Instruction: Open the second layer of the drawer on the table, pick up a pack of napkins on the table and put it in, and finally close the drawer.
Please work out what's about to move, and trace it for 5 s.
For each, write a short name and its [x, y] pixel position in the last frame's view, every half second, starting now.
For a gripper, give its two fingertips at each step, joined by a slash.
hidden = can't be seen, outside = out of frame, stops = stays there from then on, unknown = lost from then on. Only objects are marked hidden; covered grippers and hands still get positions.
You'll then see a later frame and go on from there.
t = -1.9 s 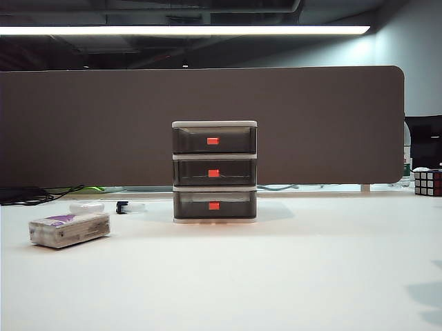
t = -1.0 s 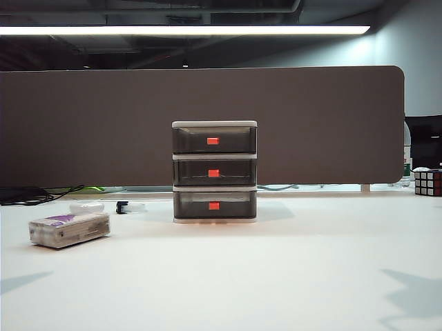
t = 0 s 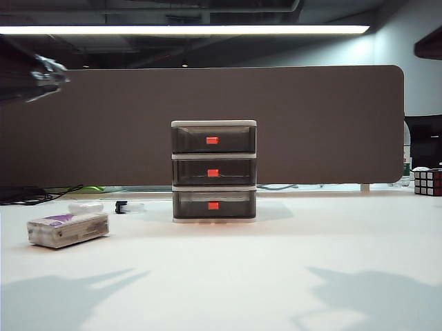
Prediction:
robot's left gripper: [55, 82]/[64, 71] [132, 150]/[156, 145] [159, 156]/[184, 152] [195, 147]/[228, 141] [199, 170]/[236, 167] [203, 171]/[239, 166] [196, 171]/[232, 168] [191, 176]/[227, 172] [194, 182]/[228, 178] [196, 175]/[226, 171] [200, 174]/[223, 171]
robot's right gripper: [420, 45]/[420, 45] [347, 55]/[347, 55] [320, 59]/[320, 59] [311, 84]/[311, 84] [272, 89]/[272, 89] [255, 94]/[255, 94] [235, 101]/[235, 101] [221, 103]/[221, 103] [222, 114]/[222, 114] stops

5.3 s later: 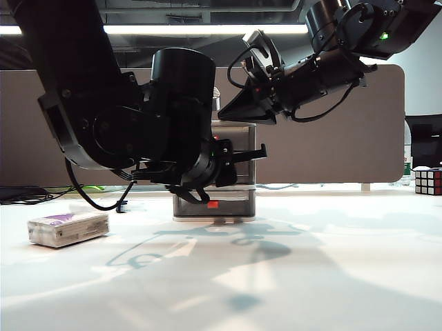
translucent second drawer with red handle: [213, 172] [213, 172] [215, 172] [218, 172] [218, 172] [219, 171] [220, 171] [223, 171] stops
small three-drawer plastic cabinet: [213, 171] [213, 171] [215, 171] [218, 170] [218, 170] [219, 170] [220, 170] [223, 170] stops
robot's left gripper: [201, 174]/[220, 171] [207, 174]/[220, 172] [211, 174]/[223, 172] [213, 174]/[223, 173] [216, 175]/[220, 175] [216, 176]/[220, 175] [221, 177]/[225, 177] [229, 184]/[233, 184] [212, 174]/[233, 171] [223, 167]/[244, 163] [217, 172]/[237, 170]
robot's right gripper: [221, 117]/[221, 117] [221, 119]/[221, 119] [222, 122]/[222, 122] [223, 123]/[223, 123] [228, 114]/[228, 114] [234, 134]/[234, 134] [234, 143]/[234, 143] [235, 141]/[235, 141] [236, 145]/[236, 145] [237, 147]/[237, 147] [238, 149]/[238, 149]

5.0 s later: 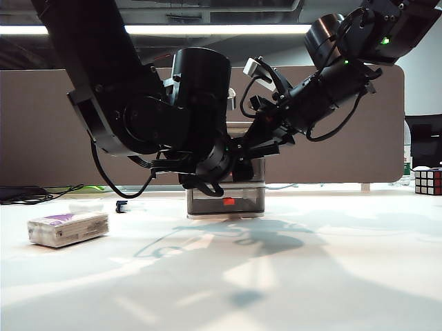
robot's left gripper: [218, 173]/[238, 170] [214, 175]/[234, 172] [219, 177]/[239, 173] [215, 169]/[235, 166] [219, 169]/[228, 167] [221, 169]/[225, 168] [215, 171]/[238, 167] [211, 169]/[233, 165] [213, 174]/[234, 170] [222, 171]/[225, 171] [225, 172]/[229, 171]

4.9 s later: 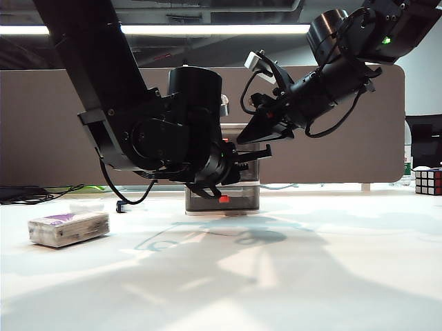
white and purple napkin pack: [69, 230] [69, 230] [69, 230] [69, 230] [69, 230] [69, 230] [70, 229] [74, 229] [80, 226] [119, 177] [173, 104]
robot's left gripper: [223, 172]/[227, 171] [225, 173]/[229, 172] [212, 176]/[216, 175] [221, 197]/[226, 196] [140, 137]/[145, 136] [64, 196]/[93, 195] [36, 203]/[81, 220] [60, 226]/[103, 243] [85, 226]/[104, 233] [138, 154]/[153, 159] [183, 104]/[192, 109]
robot's right gripper: [238, 141]/[238, 141] [238, 138]/[238, 138] [235, 143]/[235, 143] [234, 142]/[234, 142] [232, 146]/[232, 146] [225, 140]/[225, 140] [224, 135]/[224, 135] [224, 136]/[224, 136] [225, 137]/[225, 137] [228, 132]/[228, 132] [249, 115]/[249, 115]

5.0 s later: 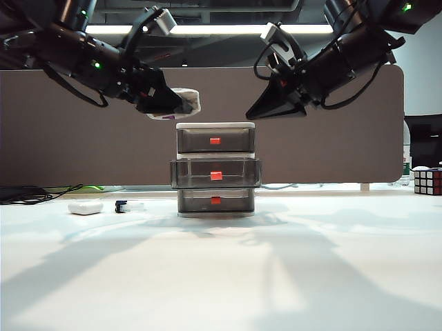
white and purple napkin pack: [173, 103] [191, 121] [210, 127] [218, 131] [223, 144] [224, 169] stops
robot's left gripper: [182, 104]/[191, 109] [204, 121]/[211, 125] [220, 127]/[228, 133] [227, 133]/[235, 140] [228, 133]/[239, 144] [227, 130]/[243, 145] [217, 116]/[226, 119] [202, 173]/[203, 173] [209, 167]/[210, 168] [208, 166]/[210, 166] [200, 168]/[203, 169]
robot's right gripper: [249, 116]/[249, 116] [251, 113]/[251, 113] [252, 116]/[252, 116] [252, 116]/[252, 116] [251, 116]/[251, 116] [252, 116]/[252, 116] [249, 107]/[249, 107] [210, 96]/[210, 96] [207, 120]/[207, 120] [211, 124]/[211, 124] [212, 125]/[212, 125]

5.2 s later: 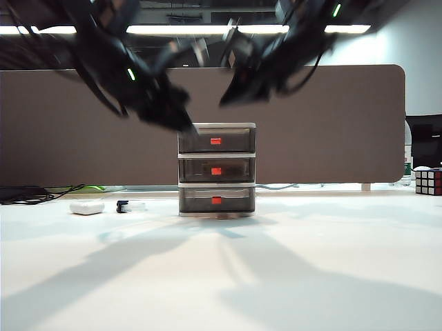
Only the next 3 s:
robot's left gripper: [194, 135]/[196, 135] [66, 21]/[69, 20] outside outside outside outside outside
robot's right gripper: [223, 102]/[223, 102] outside outside [440, 84]/[440, 84] outside outside outside

